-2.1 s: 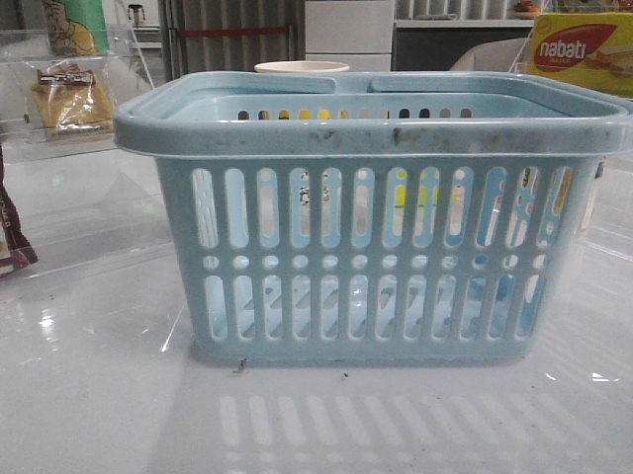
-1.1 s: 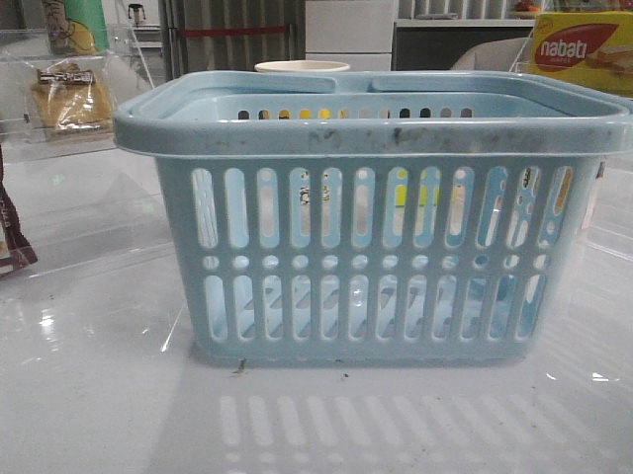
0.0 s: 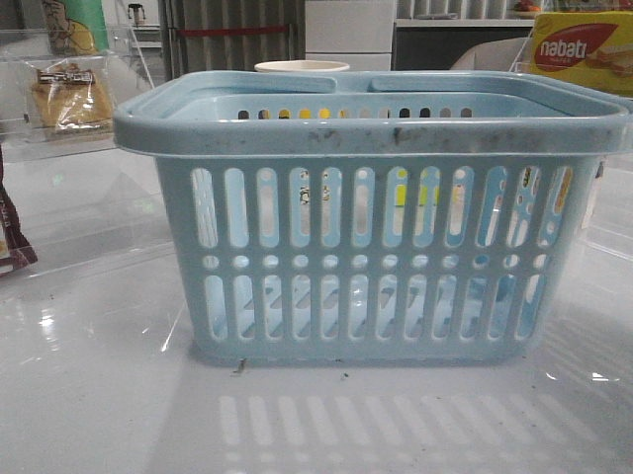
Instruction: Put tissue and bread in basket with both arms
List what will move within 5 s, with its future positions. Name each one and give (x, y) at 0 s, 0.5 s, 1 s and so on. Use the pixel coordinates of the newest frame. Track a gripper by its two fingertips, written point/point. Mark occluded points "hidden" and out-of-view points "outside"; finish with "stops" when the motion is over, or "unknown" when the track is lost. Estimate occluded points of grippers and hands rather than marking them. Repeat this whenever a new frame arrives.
black tissue pack: hidden hidden hidden hidden hidden hidden hidden hidden (462, 252) (474, 289) (474, 289)

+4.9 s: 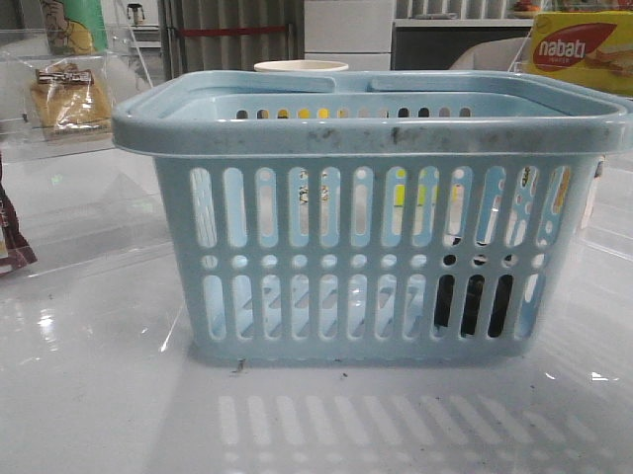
bread in clear wrapper: (70, 101) (70, 101) (70, 101) (70, 102) (68, 105) (68, 42) (152, 18) (310, 50) (298, 217) (299, 227) (299, 227)
left gripper: outside outside (35, 34)/(0, 47) (53, 65)/(2, 84) (47, 83)/(17, 96) outside outside outside (339, 66)/(285, 70) outside outside

